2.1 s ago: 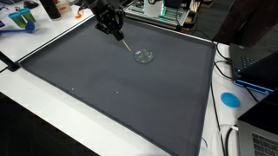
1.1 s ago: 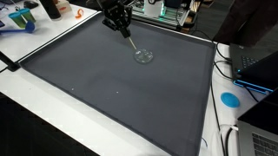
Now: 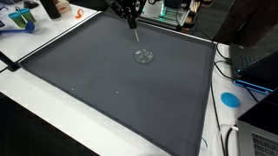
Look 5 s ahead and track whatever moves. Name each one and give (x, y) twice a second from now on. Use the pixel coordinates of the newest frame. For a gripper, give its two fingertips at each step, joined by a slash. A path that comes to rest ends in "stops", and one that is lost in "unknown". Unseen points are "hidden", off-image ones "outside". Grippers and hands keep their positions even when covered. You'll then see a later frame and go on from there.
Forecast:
thin wooden stick: (136, 34) (140, 28) (141, 25) (143, 29) (144, 35) (148, 40) (148, 45) (147, 49) stops
gripper: (132, 28)/(135, 28) (136, 21)/(139, 21) (138, 17)/(142, 17) (138, 17)/(142, 17) (141, 30)/(144, 30) (145, 36)/(148, 36) (145, 42)/(148, 42) (144, 45)/(147, 45) stops

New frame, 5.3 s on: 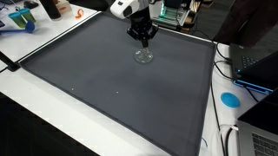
thin wooden stick: (147, 49) (146, 42) (147, 34) (149, 27) (152, 27) (156, 30) (158, 37) (159, 42) (159, 47) (156, 49) (153, 51)
gripper: (144, 46)/(147, 45) (143, 40)/(146, 40) (144, 27)/(147, 27) (147, 21)/(150, 21) (147, 21)/(150, 21) (157, 23)/(160, 23) (160, 31)/(163, 32) (161, 38)/(164, 39) (161, 43)/(164, 44) (158, 46)/(161, 47) (156, 48)/(159, 49)

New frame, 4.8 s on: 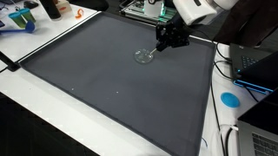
thin wooden stick: (154, 51) (153, 52) (152, 53) (149, 53) (143, 52) (137, 51) (134, 48) (136, 40) (139, 37) stops
gripper: (157, 47)/(159, 48) (156, 48)/(158, 50) (154, 48)/(157, 50) (149, 48)/(152, 49) (137, 51)/(140, 52) (128, 49)/(131, 50) (127, 42)/(130, 41) (130, 35)/(133, 34) (134, 31)/(136, 30) (133, 31)/(136, 30) (133, 33)/(135, 32)

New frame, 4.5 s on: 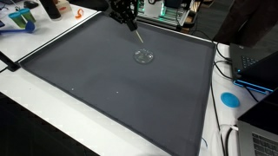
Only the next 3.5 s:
thin wooden stick: (139, 35) (140, 35) (141, 36) (143, 36) (145, 29) (147, 21) (149, 16) (149, 15)
gripper: (133, 31)/(136, 30) (133, 33)/(135, 32) (136, 34)/(139, 33) (138, 30)/(141, 29) (140, 23)/(143, 23) (145, 14)/(148, 14) (147, 8)/(150, 8) unknown

